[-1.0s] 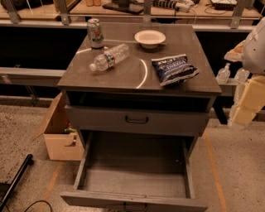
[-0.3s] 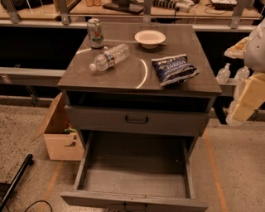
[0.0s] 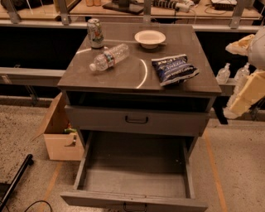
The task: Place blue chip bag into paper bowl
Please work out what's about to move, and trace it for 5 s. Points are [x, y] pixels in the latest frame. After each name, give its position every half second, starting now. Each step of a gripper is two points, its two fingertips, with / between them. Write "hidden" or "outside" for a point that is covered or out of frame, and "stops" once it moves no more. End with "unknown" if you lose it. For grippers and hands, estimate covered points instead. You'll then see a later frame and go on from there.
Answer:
blue chip bag: [174, 70] [174, 70] [174, 70] [174, 70] [174, 70] [174, 70] [173, 69] [173, 68] [172, 67] [169, 54] [166, 41]
robot gripper: [226, 48]/[226, 114] [223, 40]/[218, 103] [219, 38]/[213, 101] [213, 38]/[206, 100] [200, 36]/[192, 95] [189, 36]/[181, 89] [183, 44]/[177, 86] [176, 52]/[172, 83] [171, 58]/[169, 77] [169, 43]/[168, 60] [168, 29]/[166, 43]

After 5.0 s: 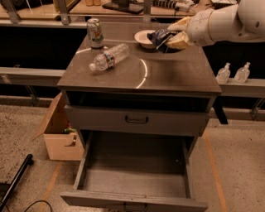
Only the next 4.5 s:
blue chip bag: [166, 41] [164, 25] [158, 17] [152, 19] [148, 23] [148, 25] [148, 28] [148, 31] stops
robot gripper: [168, 29]/[166, 43] [167, 13]/[164, 28] [159, 5]/[157, 20] [152, 7]/[149, 21] [147, 12]/[144, 25] [145, 15]/[143, 26] [145, 18]/[143, 29] [147, 16]/[144, 35] [153, 6]/[144, 46] [169, 1]/[158, 43]

